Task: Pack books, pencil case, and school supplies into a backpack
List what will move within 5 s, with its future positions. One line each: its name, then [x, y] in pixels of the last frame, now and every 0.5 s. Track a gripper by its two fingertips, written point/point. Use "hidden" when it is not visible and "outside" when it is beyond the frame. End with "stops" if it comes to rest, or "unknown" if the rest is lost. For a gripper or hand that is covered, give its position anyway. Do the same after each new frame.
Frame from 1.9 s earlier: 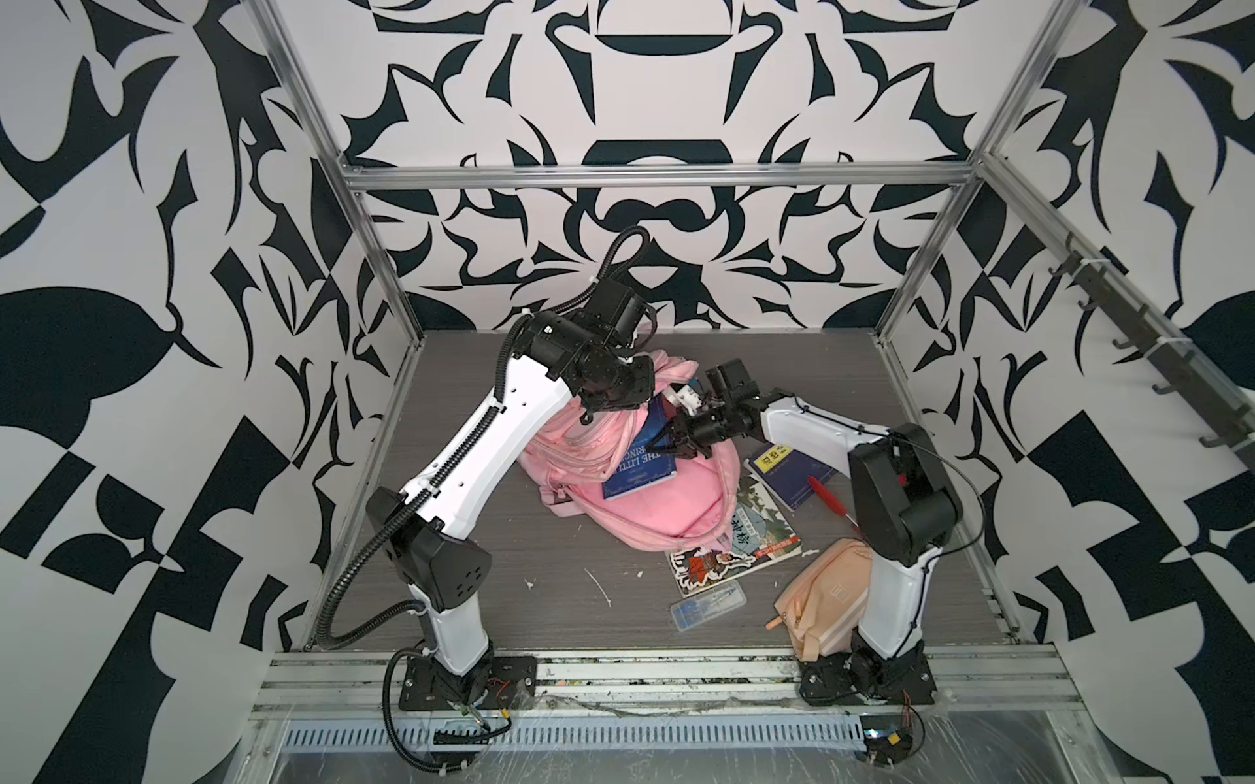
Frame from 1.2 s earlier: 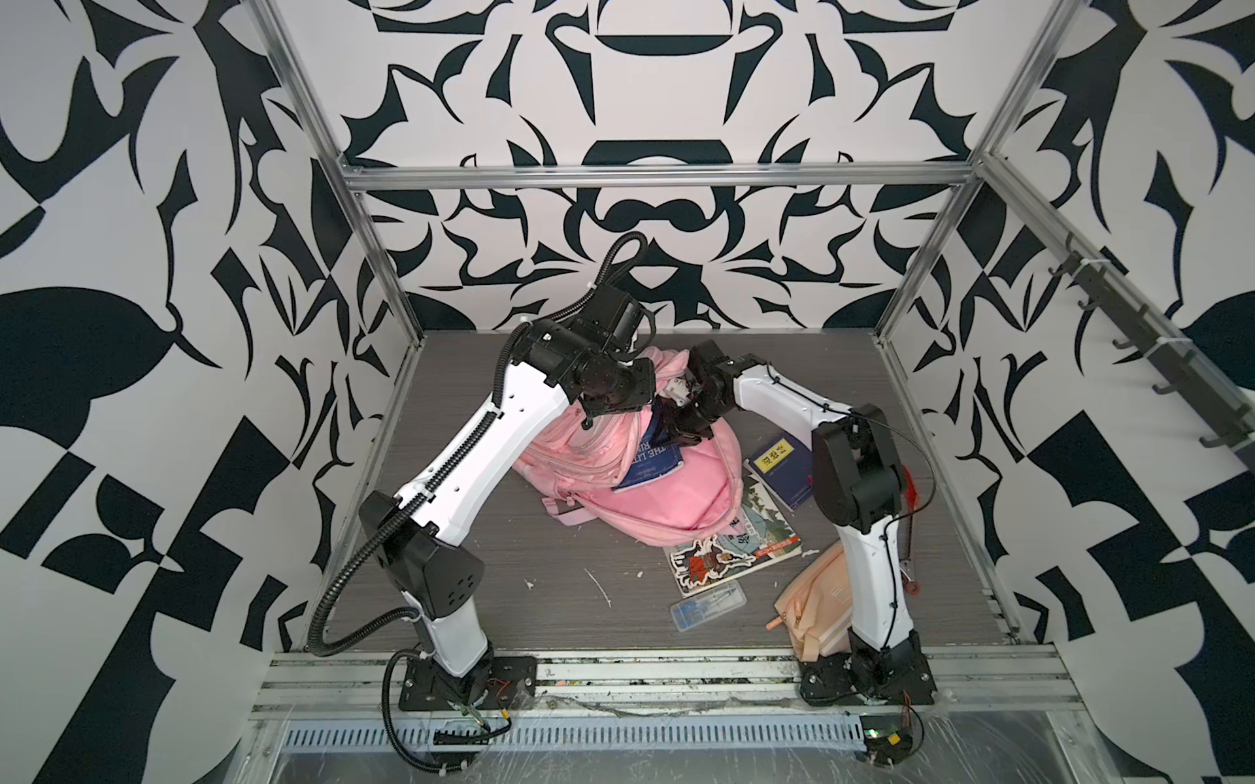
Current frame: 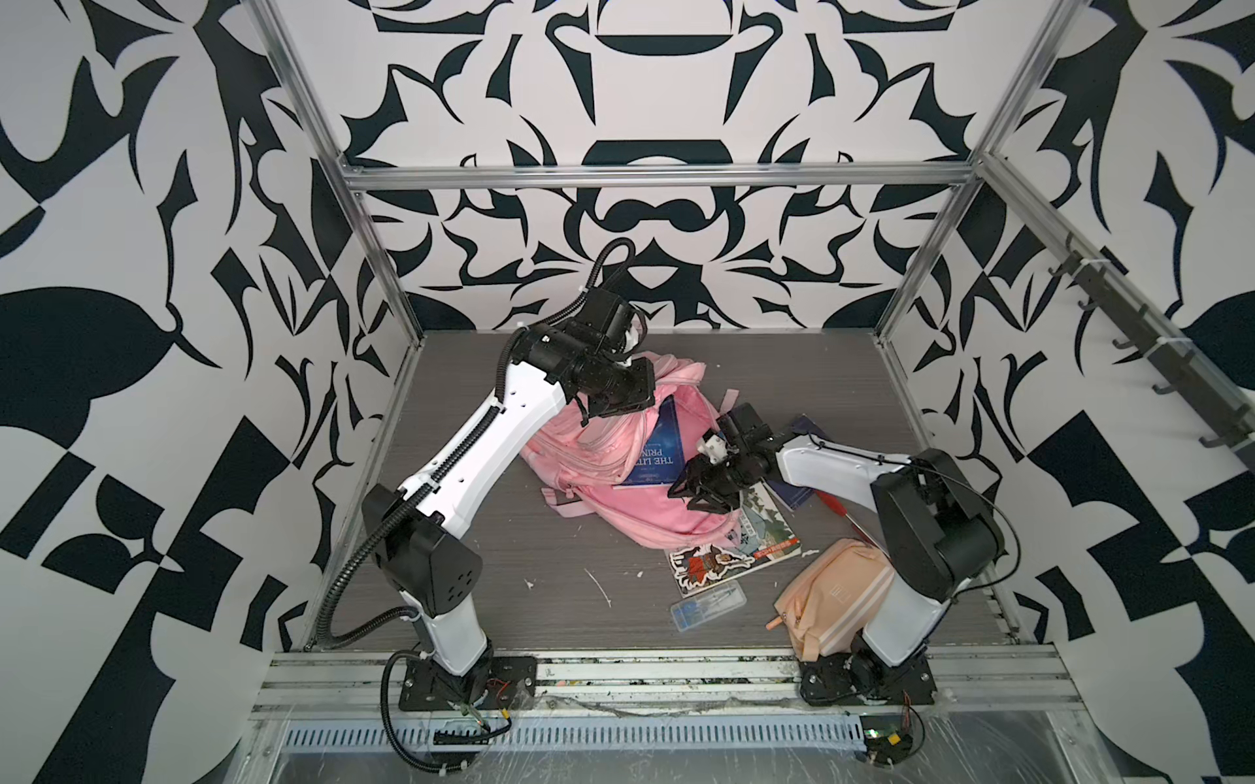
pink backpack: [630, 453] [627, 450] [624, 447] [618, 451] [608, 445] [606, 445] [601, 445] [595, 448] [588, 452] [577, 461] [570, 462]
blue Little Prince book: [639, 441] [633, 439] [627, 437] [616, 439] [608, 435] [604, 435] [599, 437] hidden [598, 437] [588, 443] hidden
robot's left gripper: [649, 401]/[651, 401] [647, 401]/[649, 401] [645, 402]/[647, 401] [639, 400]/[640, 399] [627, 395]/[628, 394] [638, 405]/[640, 404] [637, 403]/[639, 402] [642, 407]/[644, 406] [614, 402]/[616, 401] [602, 418]/[604, 417] [602, 424]/[604, 424]
robot's right gripper: [669, 494]/[687, 505] [677, 461]/[692, 474] [665, 441]/[677, 454] [660, 460]/[660, 460] [669, 463]/[687, 473] [656, 455]/[672, 483] [639, 443]/[649, 467] [618, 443]/[619, 445] [623, 424]/[625, 424] [614, 430]/[616, 430] [582, 433]/[584, 433]

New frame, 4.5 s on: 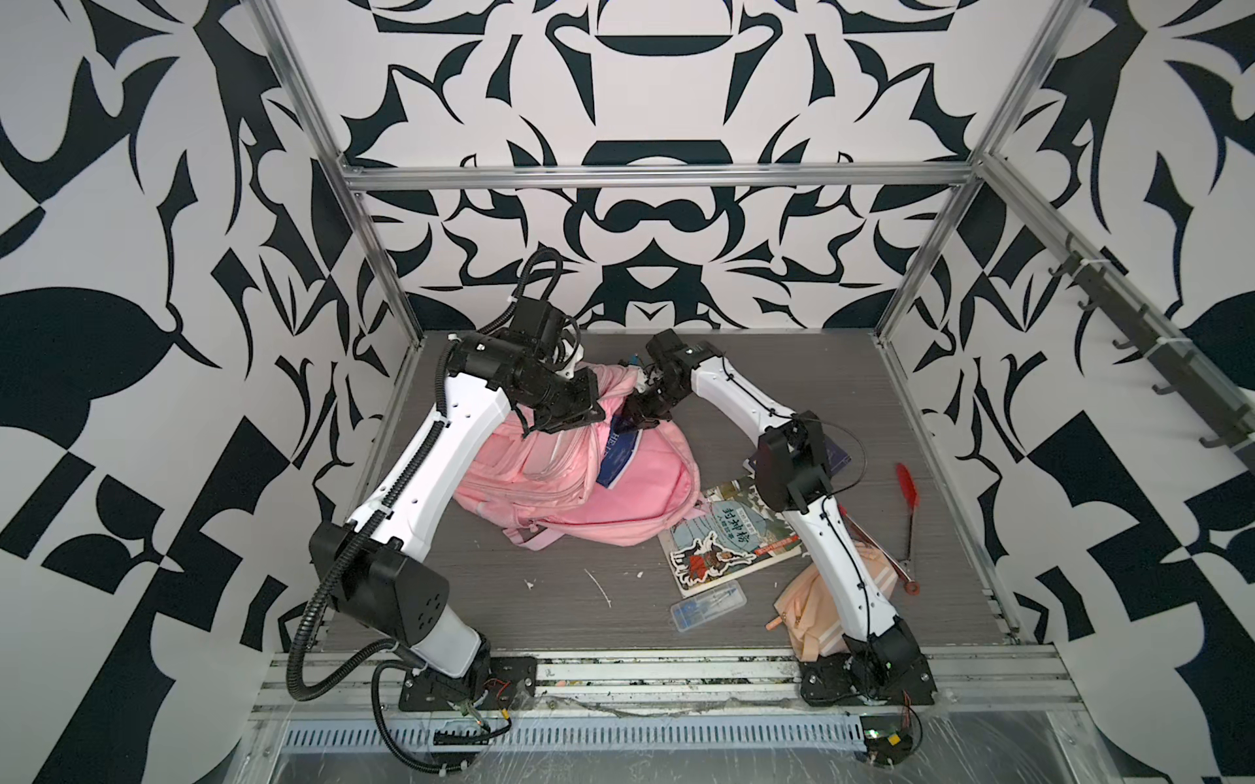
pink backpack: [577, 461] [570, 462] [567, 464] [567, 465] [565, 463] [560, 463] [555, 463] [549, 463] stops
robot's left gripper: [602, 418]/[604, 417] [602, 424]/[604, 424] [599, 427]/[601, 427] [603, 423]/[604, 423] [603, 421]/[604, 420] [603, 421]/[605, 421] [586, 408]/[588, 407] [576, 412]/[578, 411] [574, 424]/[576, 423] stops
robot's right gripper: [614, 430]/[616, 430] [582, 433]/[584, 433] [598, 428]/[619, 426] [606, 455]/[629, 458] [586, 439]/[605, 444] [575, 424]/[591, 428] [598, 420]/[630, 422] [711, 475]/[749, 477] [756, 497]/[795, 506] [756, 507]/[794, 515] [743, 517]/[777, 530]

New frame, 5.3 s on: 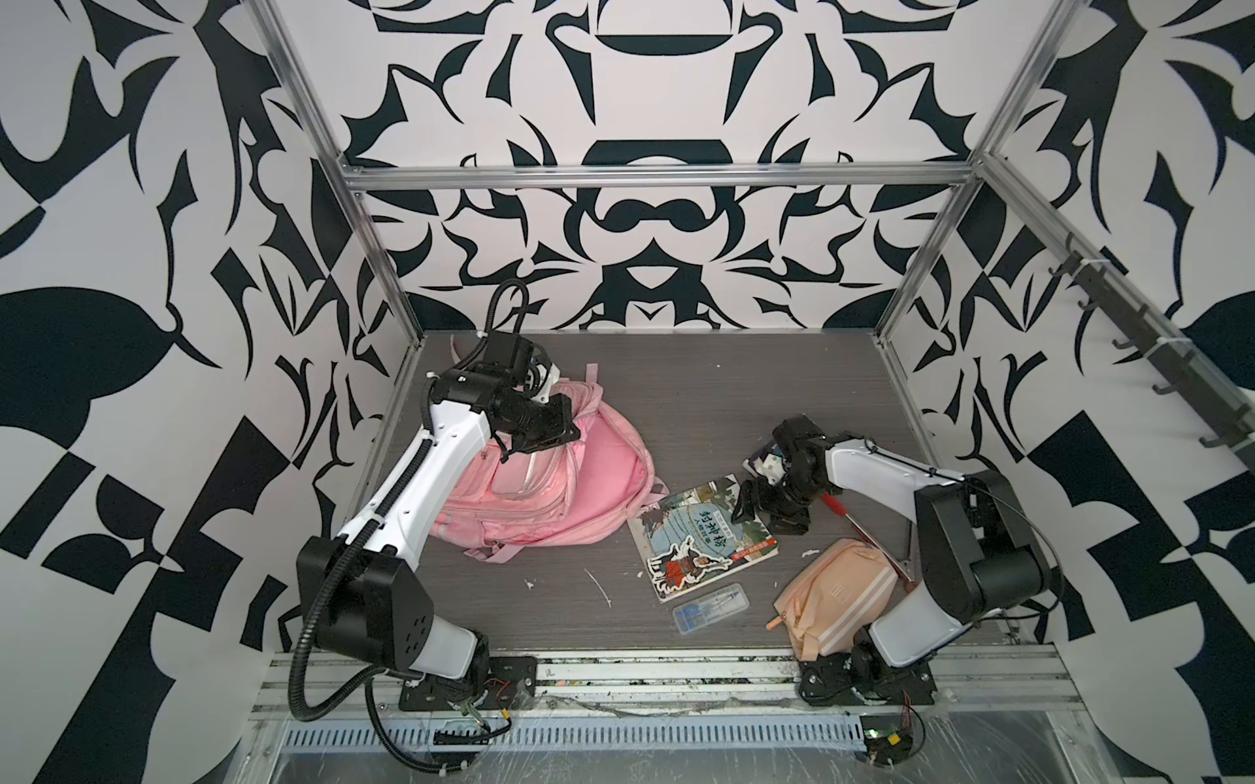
pink backpack: [539, 468] [537, 470] [531, 472] [526, 474] [515, 470] stops
colorful illustrated book: [704, 537] [704, 537] [705, 540] [706, 543] [708, 541] [710, 541] [718, 539] [725, 534] stops
robot's left gripper: [575, 435]/[577, 435] [577, 445]/[579, 444] [577, 443]/[578, 443] [537, 440]/[564, 429] [598, 542]/[642, 542] [625, 588]/[668, 582] [653, 545]/[681, 532] [660, 541]/[675, 535] stops
robot's right gripper: [733, 519]/[765, 530] [704, 445]/[733, 444] [693, 472]/[709, 457] [704, 489]/[725, 470] [748, 487]/[778, 491] [742, 510]/[771, 521] [740, 546]/[765, 557] [745, 533]/[763, 540] [748, 525]/[780, 536] [752, 517]/[787, 527] [762, 476]/[805, 484]

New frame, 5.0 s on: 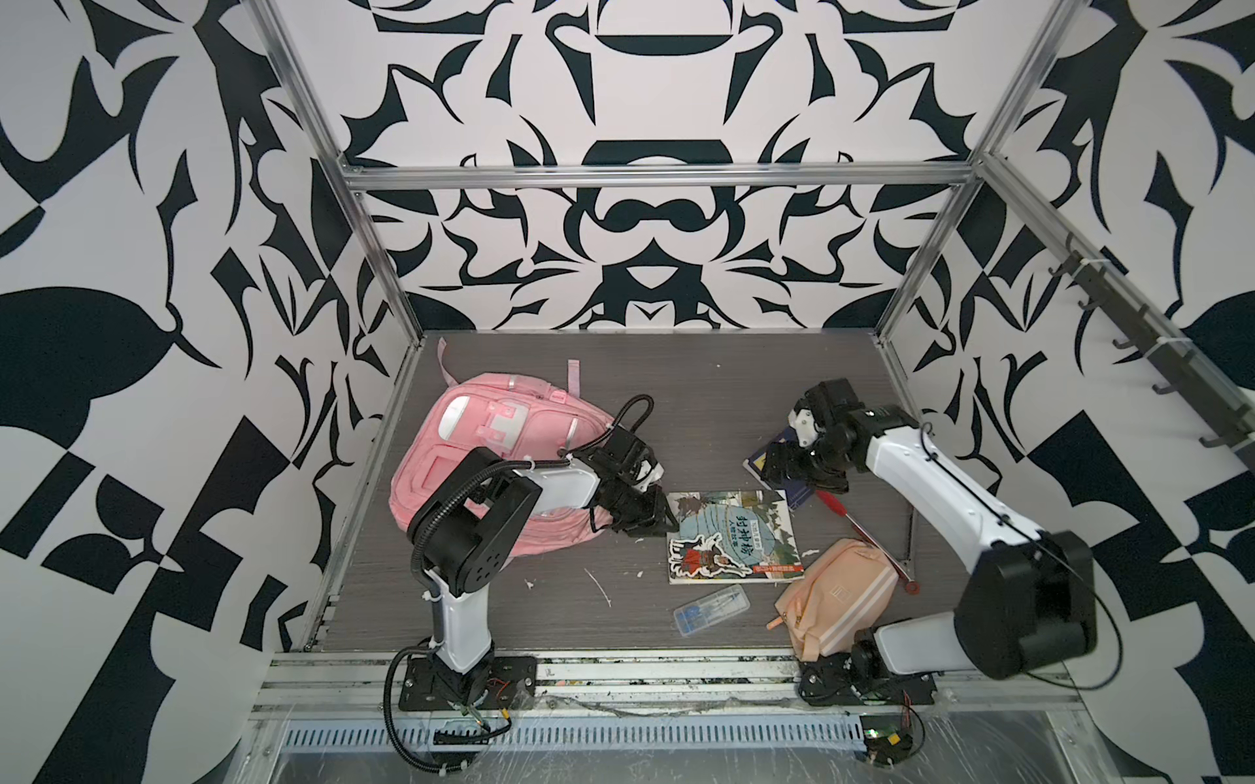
colorful illustrated book: [733, 535] [741, 521] [741, 521] [733, 520] [724, 514] [728, 485] [730, 461] [723, 453] stops
robot's left gripper: [664, 533]/[676, 529] [678, 501]/[689, 499] [638, 541]/[665, 540] [681, 556]/[702, 550] [689, 545]/[706, 537] [680, 527]/[699, 521] [588, 471]/[639, 477] [601, 463]/[604, 464] [606, 470]/[609, 470] [604, 484]/[613, 485] [603, 503]/[624, 507]
robot's right gripper: [762, 476]/[805, 484] [768, 481]/[808, 489] [766, 477]/[799, 485] [754, 493]/[783, 498] [739, 506]/[758, 512] [742, 508]/[743, 508] [735, 463]/[736, 463] [735, 459]/[735, 458] stops

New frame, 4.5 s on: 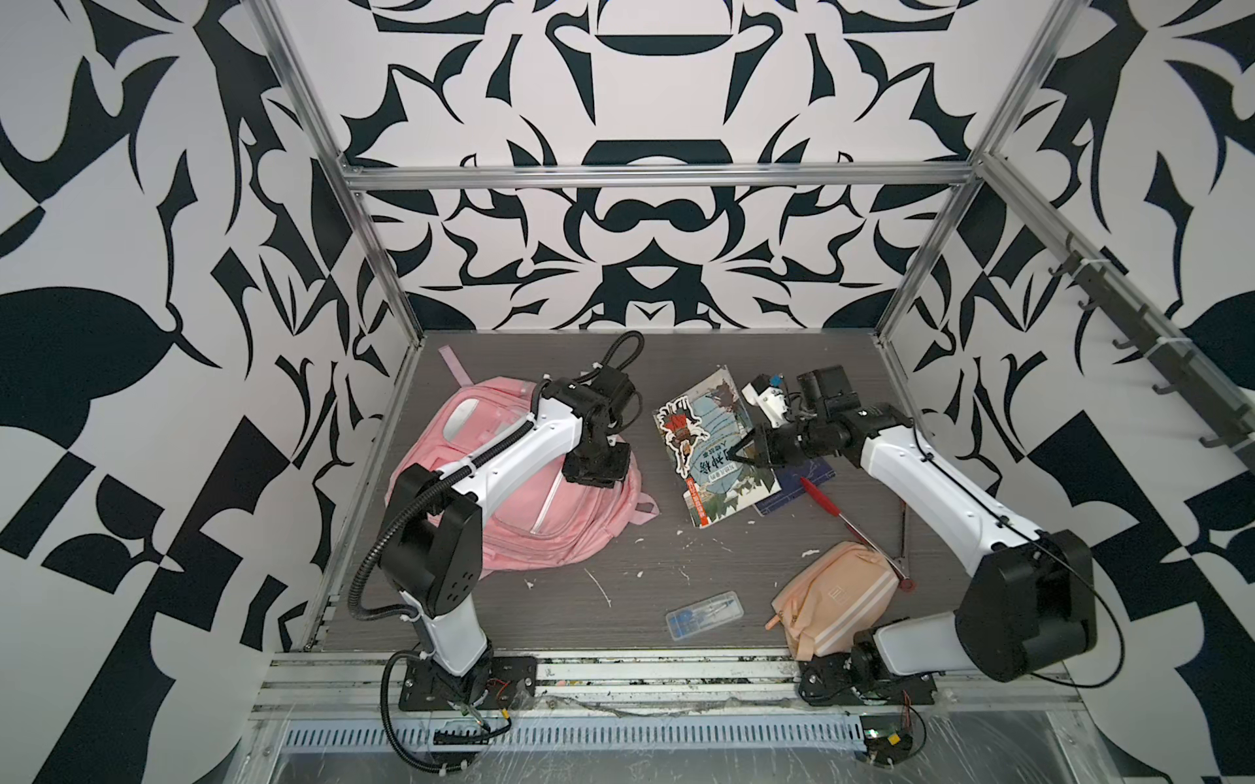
pink backpack: [514, 476] [512, 476] [513, 477] [514, 478] [514, 478] [518, 477] [529, 472] [545, 474] [543, 481] stops
colorful illustrated book: [716, 447] [716, 447] [716, 447] [716, 446] [716, 445] [695, 453] [643, 474] [582, 455] [575, 463] [568, 471] [563, 474]
robot's left gripper: [604, 484]/[613, 485] [603, 503]/[624, 507] [612, 506]/[614, 506] [606, 505]/[622, 507] [609, 507]/[620, 509] [607, 491]/[608, 492] [586, 410]/[588, 410] [600, 423]/[602, 423] [605, 430]/[607, 430] stops
robot's right gripper: [729, 455]/[729, 455] [729, 455]/[729, 455] [729, 455]/[729, 455] [728, 453]/[729, 453] [728, 453]/[729, 453] [727, 454]/[728, 454] [654, 472]/[655, 472] [580, 438]/[581, 438] [567, 453]/[576, 453] [617, 458]/[647, 460] [603, 459]/[623, 475]

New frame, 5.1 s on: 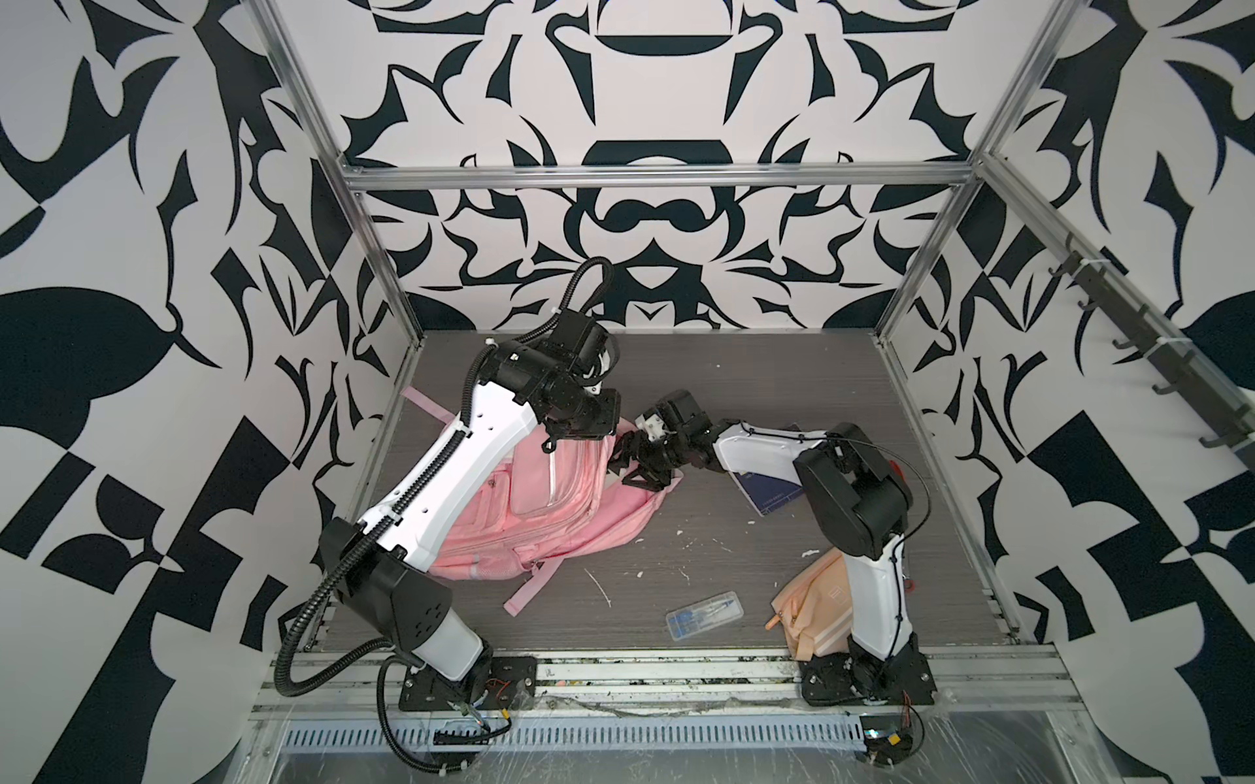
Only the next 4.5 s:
navy book with yellow label: [778, 470] [778, 470] [778, 470] [778, 470] [778, 470] [778, 470] [774, 469] [770, 467] [743, 468] [724, 466]
robot's left gripper: [608, 429]/[610, 429] [610, 427]/[611, 427] [608, 426]/[610, 426] [610, 430]/[611, 430] [614, 438]/[615, 438] [633, 454]/[634, 454] [623, 441]/[668, 446] [720, 450]/[758, 450] [712, 491]/[743, 488] [676, 515]/[708, 510]
robot's right gripper: [602, 464]/[622, 481] [594, 459]/[604, 470] [595, 454]/[596, 454] [598, 438]/[598, 438] [575, 443]/[599, 440] [786, 378]/[829, 391] [814, 450]/[854, 475] [801, 451]/[833, 480] [728, 412]/[757, 433] [695, 408]/[723, 421]

